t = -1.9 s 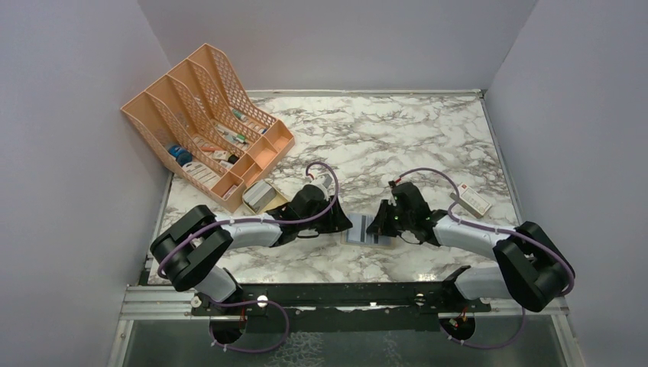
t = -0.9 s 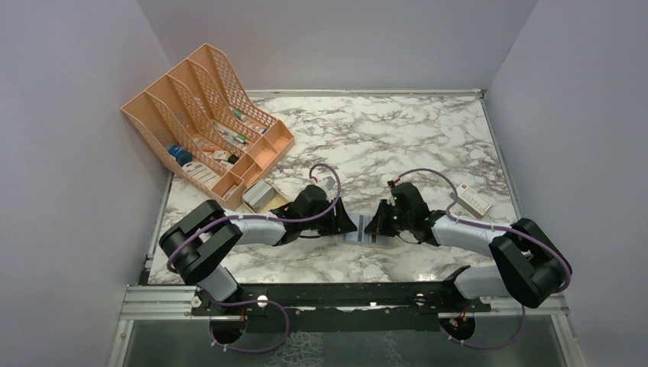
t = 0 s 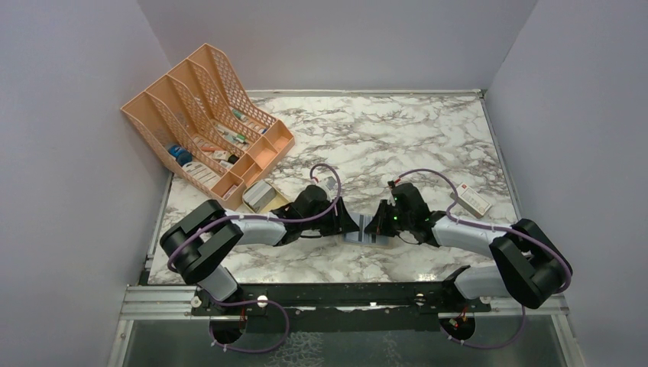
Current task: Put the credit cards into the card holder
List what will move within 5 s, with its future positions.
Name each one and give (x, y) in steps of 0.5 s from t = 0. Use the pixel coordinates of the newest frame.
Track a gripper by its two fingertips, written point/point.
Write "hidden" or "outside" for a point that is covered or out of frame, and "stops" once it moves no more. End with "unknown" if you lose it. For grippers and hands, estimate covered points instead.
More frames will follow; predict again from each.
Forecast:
robot's left gripper: (349, 230)/(359, 228) (352, 229)/(361, 227) (358, 225)/(367, 224) (373, 226)/(382, 226) (364, 220)/(375, 221) (299, 178)/(313, 183) (266, 186)/(279, 194) (259, 189)/(270, 197) (257, 189)/(265, 194) (260, 189)/(264, 191) (266, 190)/(266, 190)
robot's right gripper: (365, 230)/(366, 230) (366, 230)/(369, 230) (371, 227)/(374, 227) (395, 204)/(399, 205) (396, 206)/(401, 207) (381, 217)/(387, 218) (374, 207)/(380, 208) stops

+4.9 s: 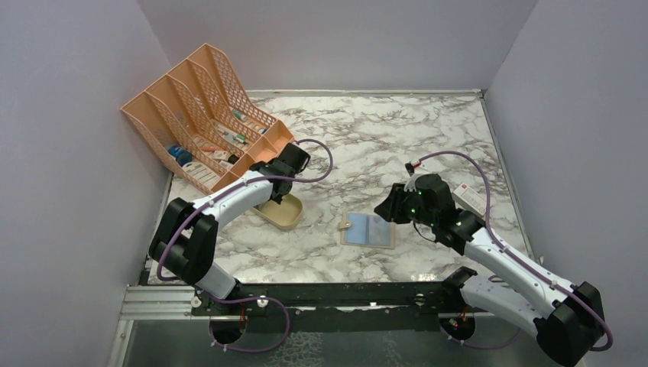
silver printed credit card: hidden hidden (319, 191) (348, 213) (353, 224) (353, 231) stops
robot's left gripper: (265, 190)/(265, 190) (276, 186)/(276, 186) (318, 188)/(318, 188) (350, 210)/(350, 210) (352, 218)/(352, 218) (351, 226)/(351, 226) stops
robot's right gripper: (375, 209)/(381, 209) (379, 216)/(385, 216) (382, 221)/(389, 221) (387, 227)/(394, 228) (384, 231)/(387, 231) (383, 231)/(387, 232) (383, 231)/(386, 231) (382, 231)/(385, 231) (382, 230)/(385, 231) (381, 232)/(385, 233) (378, 226)/(383, 227)

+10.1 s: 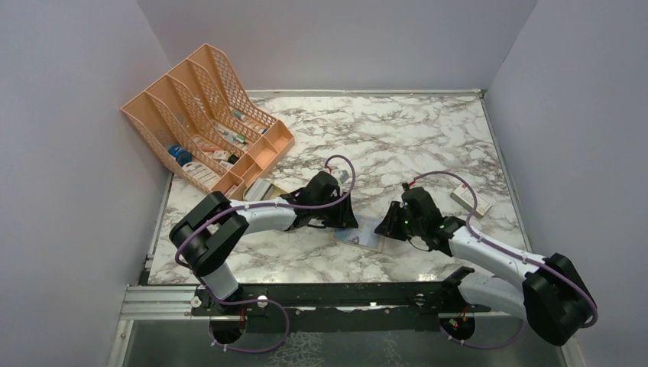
silver printed credit card: (359, 231) (356, 230) (353, 229) (349, 225) (346, 222) (342, 217) (346, 214) (355, 212) (366, 213) (382, 222) (385, 228)
robot's left gripper: (350, 225)/(357, 225) (349, 227)/(357, 228) (350, 228)/(350, 228) (344, 222)/(344, 222) (342, 220)/(342, 220) (338, 214)/(338, 214) (342, 210)/(342, 210) (349, 210)/(349, 210) (344, 215)/(350, 214) (347, 214)/(358, 214) (349, 221)/(361, 220)
robot's right gripper: (375, 231)/(380, 232) (371, 229)/(375, 231) (371, 230)/(375, 231) (372, 230)/(376, 231) (373, 231)/(376, 232) (376, 233)/(380, 234) (364, 218)/(373, 220) (357, 213)/(364, 218) (363, 216)/(364, 216) (383, 224)/(384, 224) (386, 230)/(387, 231)

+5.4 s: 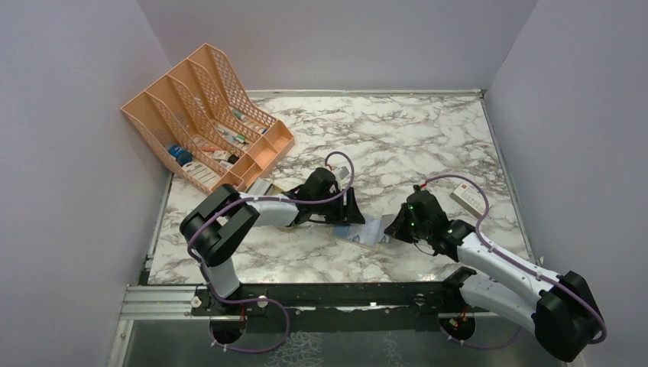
robot's left gripper: (353, 222)/(365, 221) (357, 224)/(369, 224) (356, 228)/(369, 227) (347, 219)/(361, 219) (345, 229)/(358, 229) (353, 233)/(365, 233) (359, 236)/(368, 236) (354, 232)/(365, 232) (351, 232)/(362, 234) (353, 232)/(364, 232) (357, 234)/(364, 233)

